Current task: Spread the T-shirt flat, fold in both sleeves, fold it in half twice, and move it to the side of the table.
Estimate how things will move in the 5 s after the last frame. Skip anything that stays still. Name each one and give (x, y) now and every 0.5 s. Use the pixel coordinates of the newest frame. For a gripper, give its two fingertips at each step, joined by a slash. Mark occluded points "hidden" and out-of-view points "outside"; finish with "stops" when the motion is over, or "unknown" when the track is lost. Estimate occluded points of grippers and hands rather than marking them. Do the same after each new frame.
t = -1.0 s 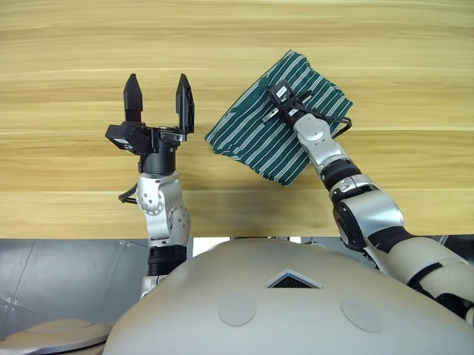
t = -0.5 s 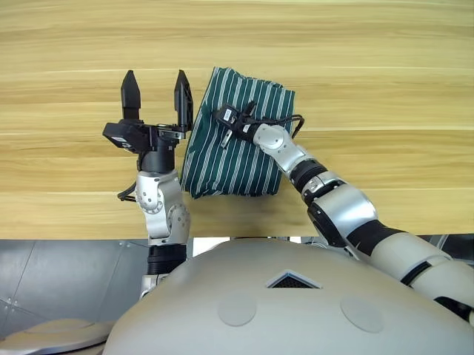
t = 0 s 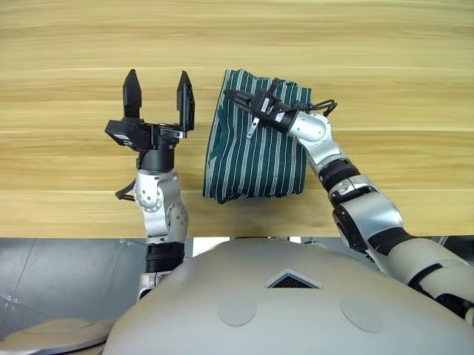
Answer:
green striped T-shirt: (256, 137) (256, 137) (257, 137) (259, 137) (257, 140) (251, 146) (249, 147) (252, 138) (252, 130) (250, 123) (247, 119)
left gripper: (133, 69)/(184, 70) (172, 113)/(182, 135) (203, 135)/(195, 164) (228, 142)/(220, 169) (240, 156)/(233, 177) (233, 179)/(229, 188) (229, 181)/(228, 182) (231, 150)/(231, 152) (228, 126)/(229, 129) (214, 111)/(222, 119) (174, 102)/(193, 109)
right gripper: (224, 92)/(225, 90) (294, 143)/(294, 128) (312, 166)/(311, 147) (294, 172)/(293, 153) (283, 172)/(281, 156) (281, 163)/(279, 156) (281, 151)/(279, 149) (284, 134)/(283, 132) (288, 119)/(289, 116) (292, 109)/(297, 101) (295, 98)/(305, 80)

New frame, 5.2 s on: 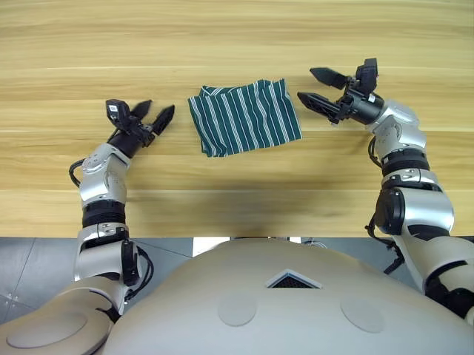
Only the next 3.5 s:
green striped T-shirt: (246, 119) (246, 119) (246, 119) (277, 111) (354, 92) (384, 85) (382, 85) (380, 86)
left gripper: (152, 100)/(175, 105) (107, 57)/(138, 58) (106, 51)/(138, 51) (107, 54)/(139, 54) (96, 58)/(129, 57) (97, 56)/(130, 55) (106, 49)/(138, 50) (113, 44)/(145, 45)
right gripper: (297, 93)/(310, 70) (251, 105)/(259, 82) (240, 110)/(244, 99) (273, 106)/(274, 104) (356, 92)/(359, 91) (398, 64)/(402, 64) (411, 29)/(417, 29) (421, 0)/(430, 0)

